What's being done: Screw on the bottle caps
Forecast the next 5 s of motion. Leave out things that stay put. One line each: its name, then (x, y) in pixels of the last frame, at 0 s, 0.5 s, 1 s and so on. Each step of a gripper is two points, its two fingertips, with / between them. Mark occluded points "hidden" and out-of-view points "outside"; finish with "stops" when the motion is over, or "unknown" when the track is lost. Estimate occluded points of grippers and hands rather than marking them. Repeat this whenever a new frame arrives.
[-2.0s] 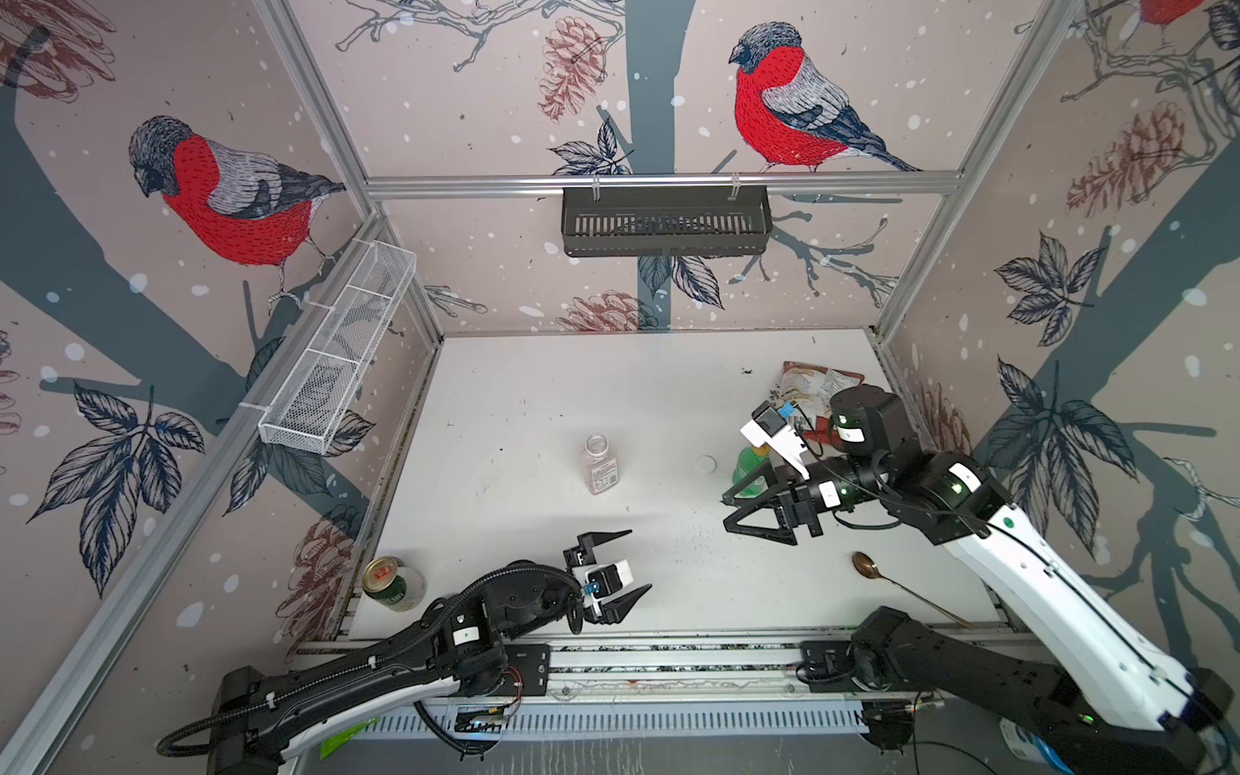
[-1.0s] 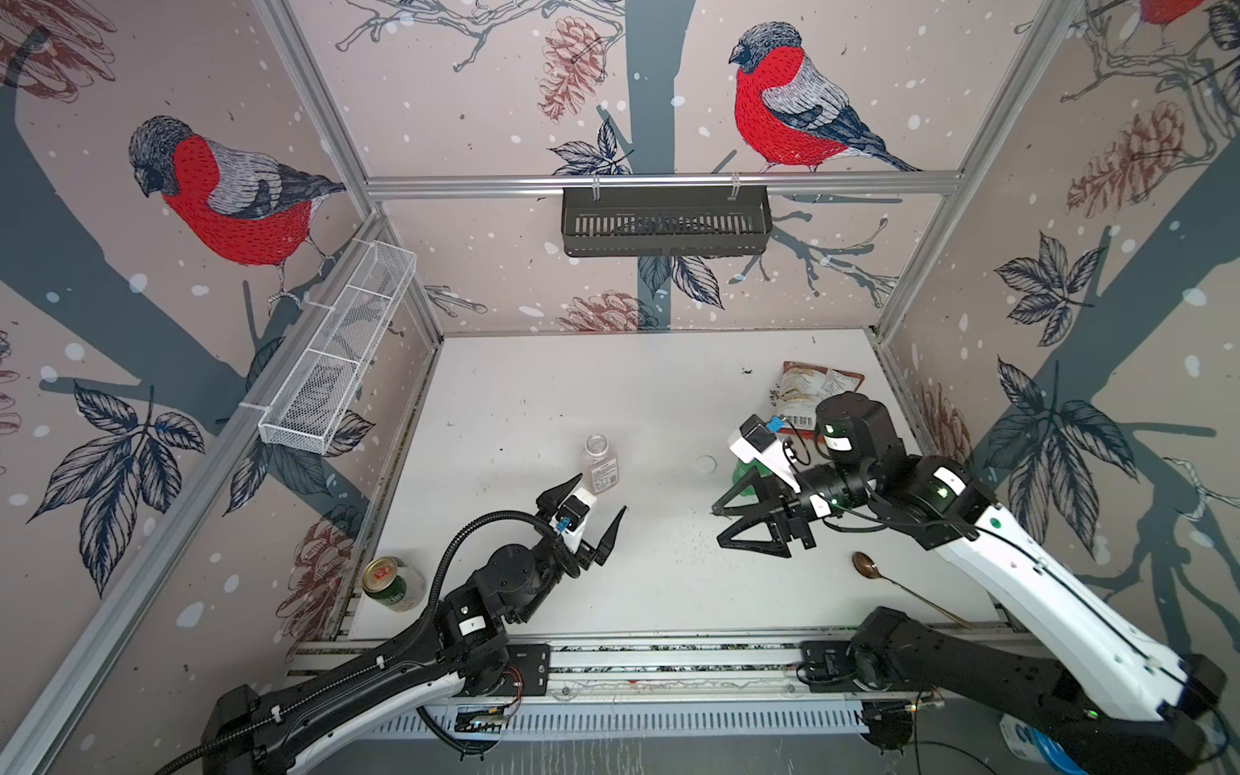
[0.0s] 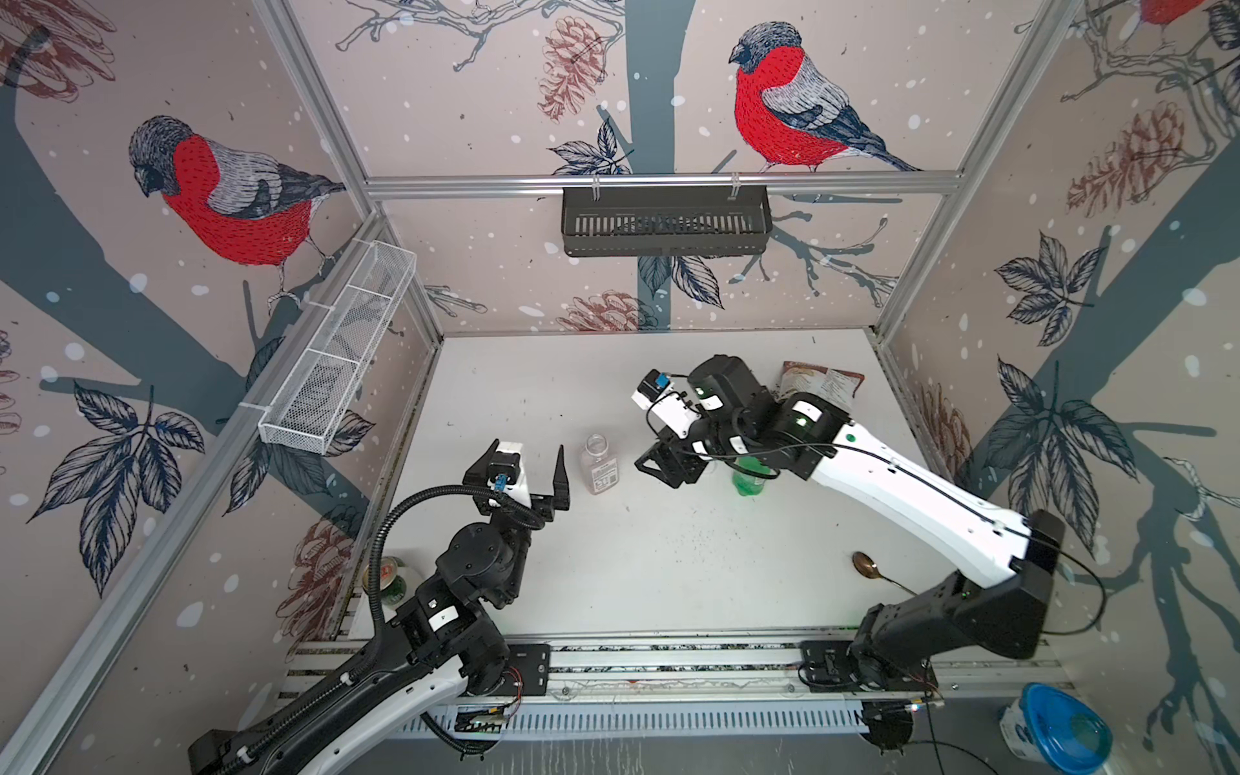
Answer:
clear plastic bottle: (601, 463) (601, 463) (601, 463) (601, 463) (603, 463) (608, 463) (618, 490) (618, 523) (616, 529) stops
robot's left gripper: (499, 442)/(560, 447) (486, 461)/(546, 463) (489, 465)/(549, 468) (493, 464)/(552, 469) (495, 465)/(553, 470) (504, 465)/(562, 474) (564, 470)/(610, 503) (601, 492)/(635, 540) (609, 503)/(634, 545) (611, 508)/(631, 540) (612, 510)/(629, 537)
robot's right gripper: (636, 463)/(658, 438) (595, 447)/(621, 425) (592, 450)/(615, 432) (588, 449)/(609, 432) (590, 448)/(604, 435) (601, 446)/(614, 433) (630, 476)/(642, 460) (634, 512)/(643, 492) (628, 519)/(636, 498) stops

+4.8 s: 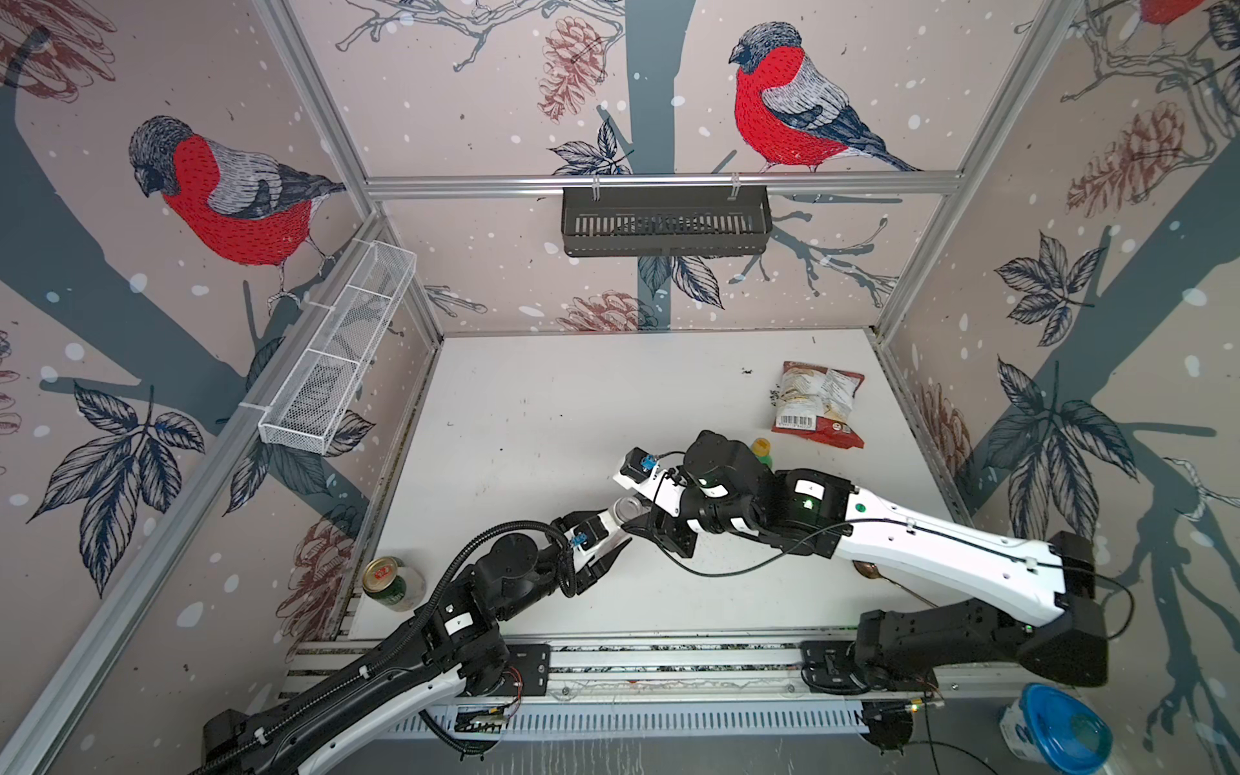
robot's left gripper: (613, 510)/(630, 538) (612, 510)/(627, 535) (612, 512)/(625, 533) (617, 524)/(629, 546) (623, 534)/(634, 558) stops
robot's right gripper: (621, 524)/(630, 503) (618, 528)/(631, 497) (625, 518)/(642, 480) (674, 430)/(713, 419) (658, 442)/(703, 436) (678, 457)/(716, 452) (688, 464)/(720, 461) (689, 470)/(717, 467) stops

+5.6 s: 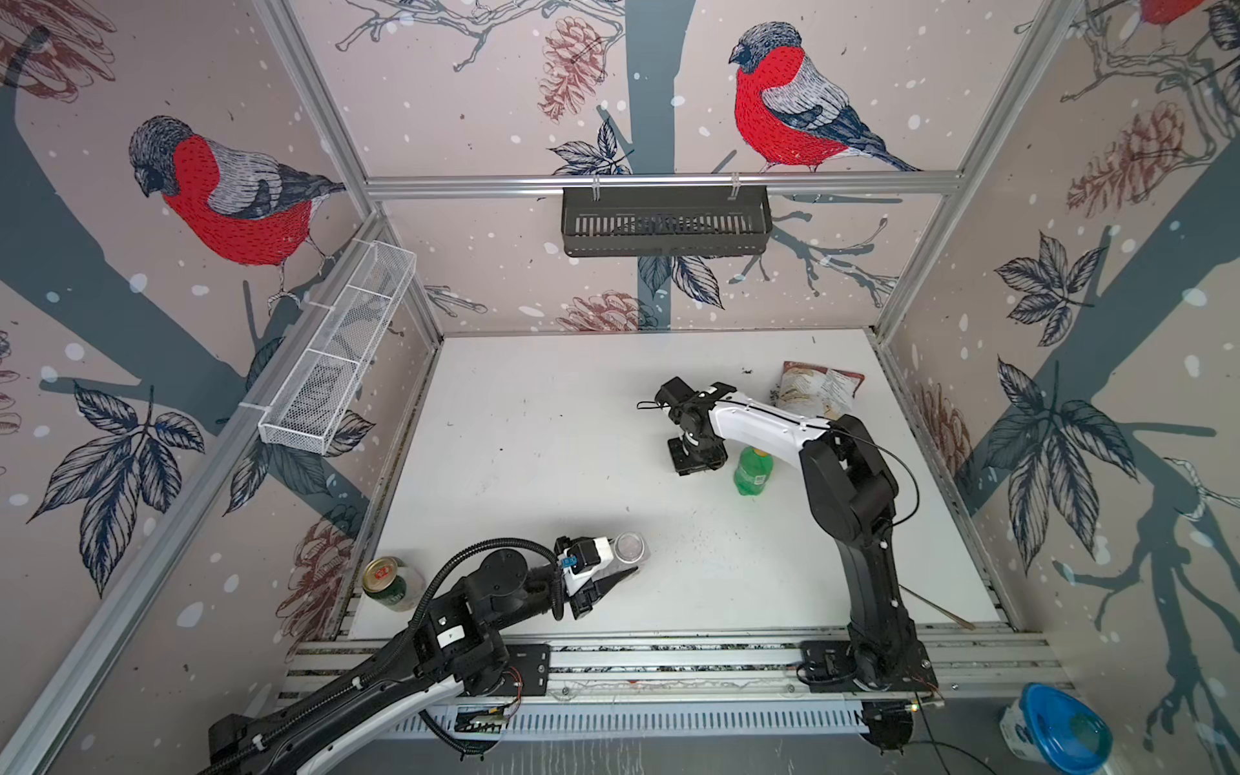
robot's right gripper: (683, 470)/(701, 467) (674, 477)/(691, 473) (668, 482)/(684, 476) (669, 482)/(686, 473) (665, 510)/(678, 495) (642, 547)/(652, 527) (640, 562)/(648, 541) stops

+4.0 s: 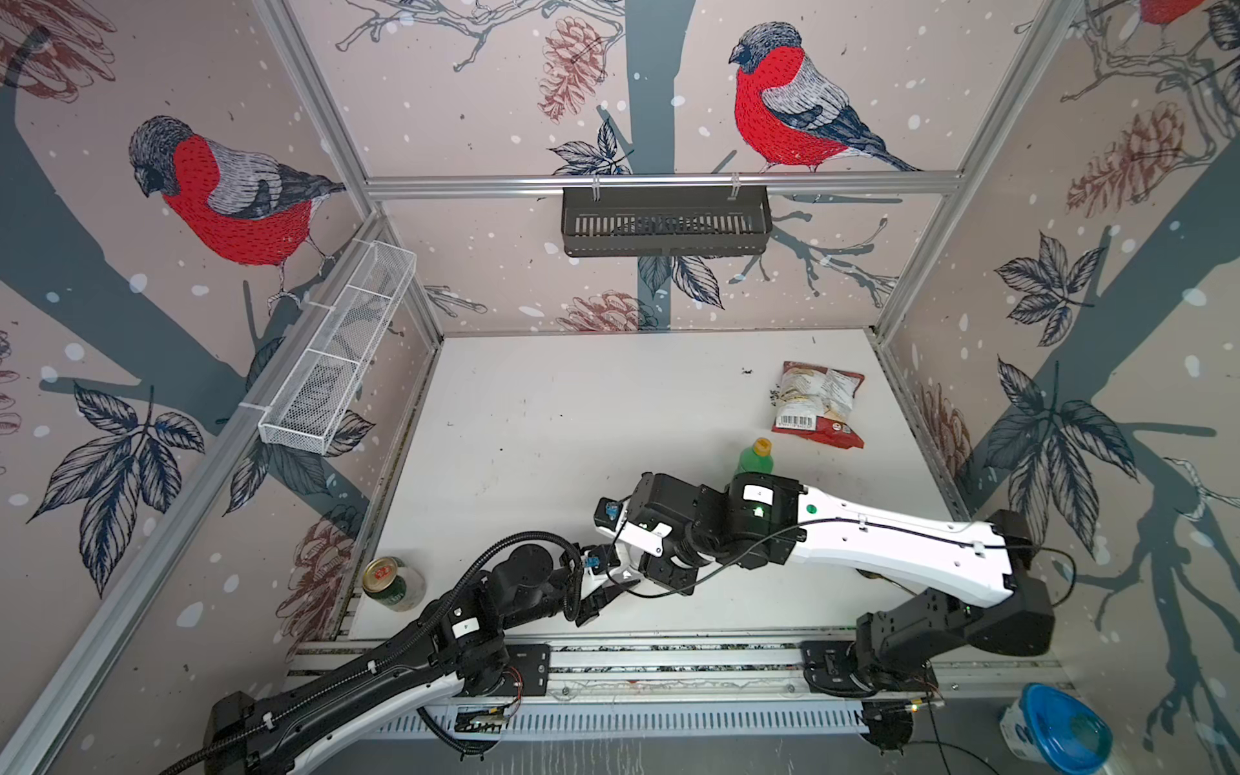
robot's right gripper: (636, 571)/(644, 547) (636, 573)/(645, 548) (635, 571)/(644, 546) (632, 576)/(644, 543) (640, 575)/(656, 527) (636, 546)/(657, 503) (631, 550)/(652, 508) (685, 582)/(690, 528) (718, 594)/(700, 538) (722, 600)/(698, 550) (695, 591)/(685, 543)

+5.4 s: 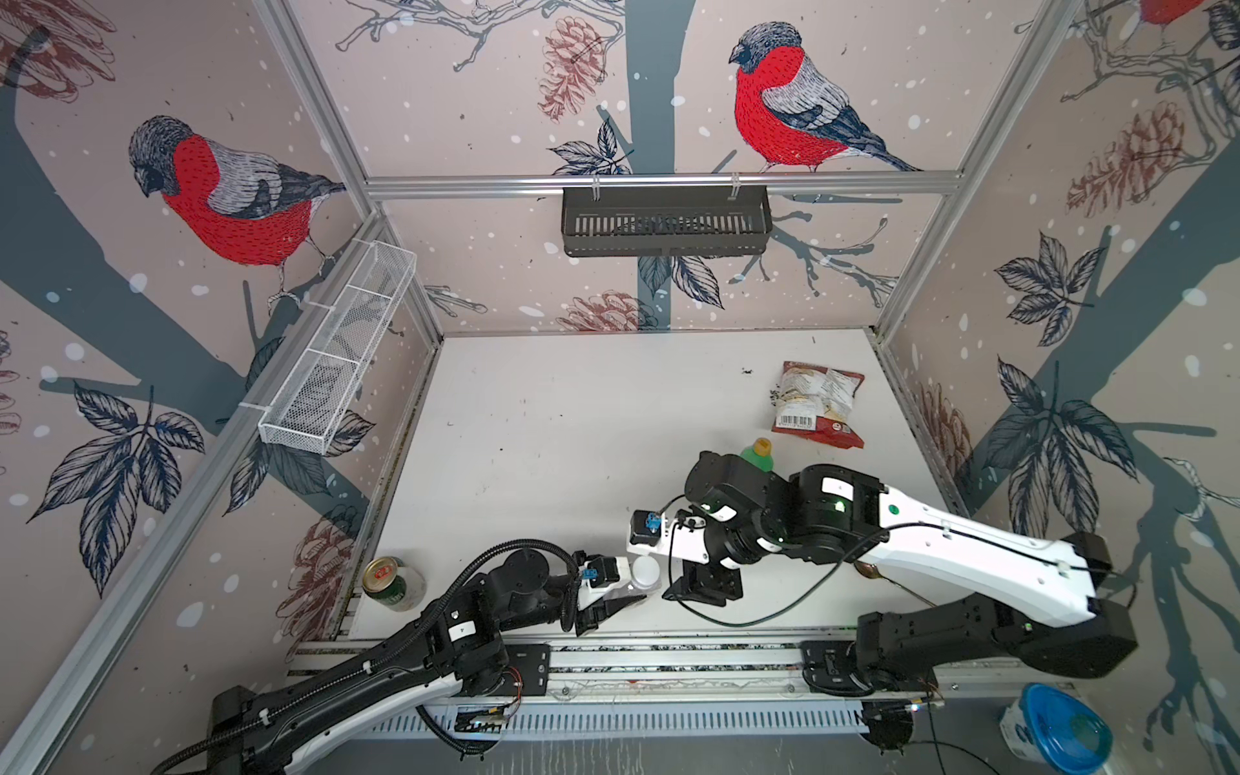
robot's right gripper: (659, 595)/(660, 552) (646, 590)/(648, 550) (640, 589)/(642, 551) (638, 590)/(640, 559) (636, 585)/(640, 560) (631, 582)/(641, 561) (628, 577)/(644, 560) (625, 570)/(652, 537) (647, 589)/(660, 535) stops

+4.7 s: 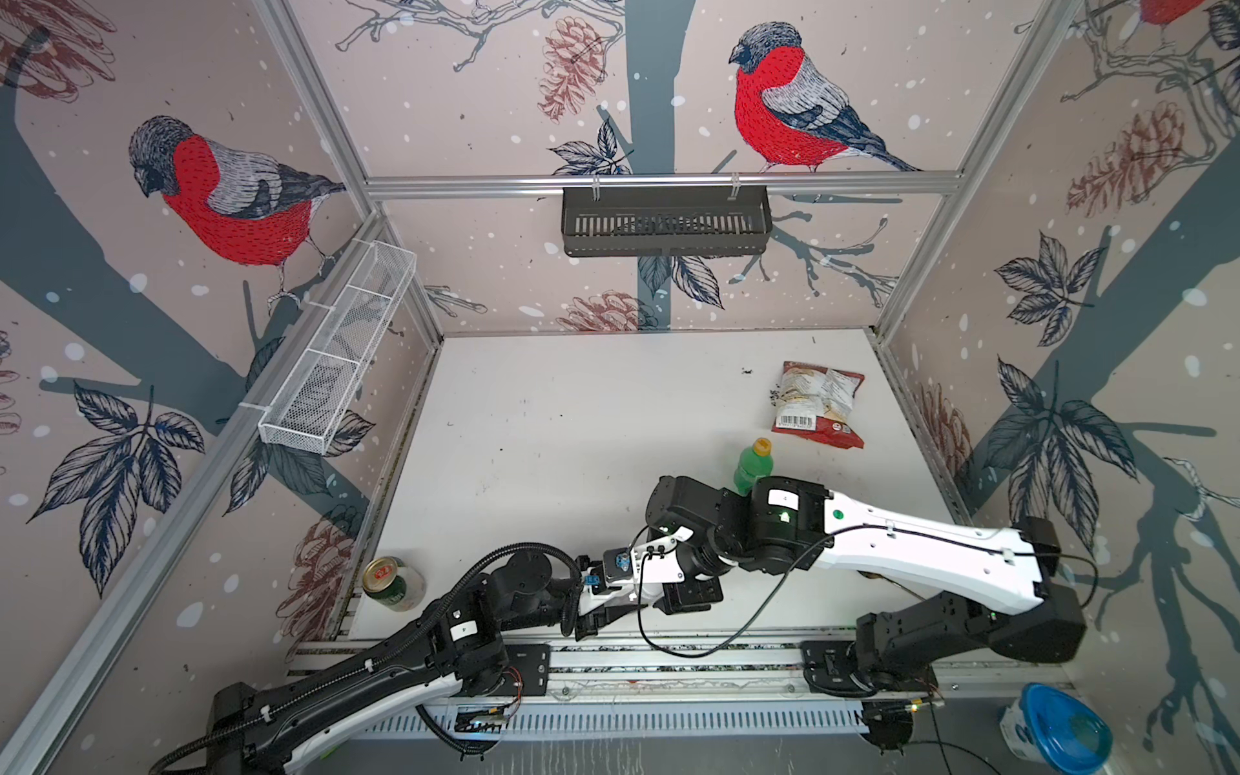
robot's right gripper: (649, 604)/(643, 558) (645, 595)/(641, 564) (638, 587)/(641, 564) (630, 588)/(642, 570) (638, 594)/(659, 553) (659, 584)/(671, 538) (643, 593)/(646, 557) (636, 577)/(642, 562) (632, 580)/(660, 545) (651, 597)/(656, 550) (642, 586)/(644, 562)

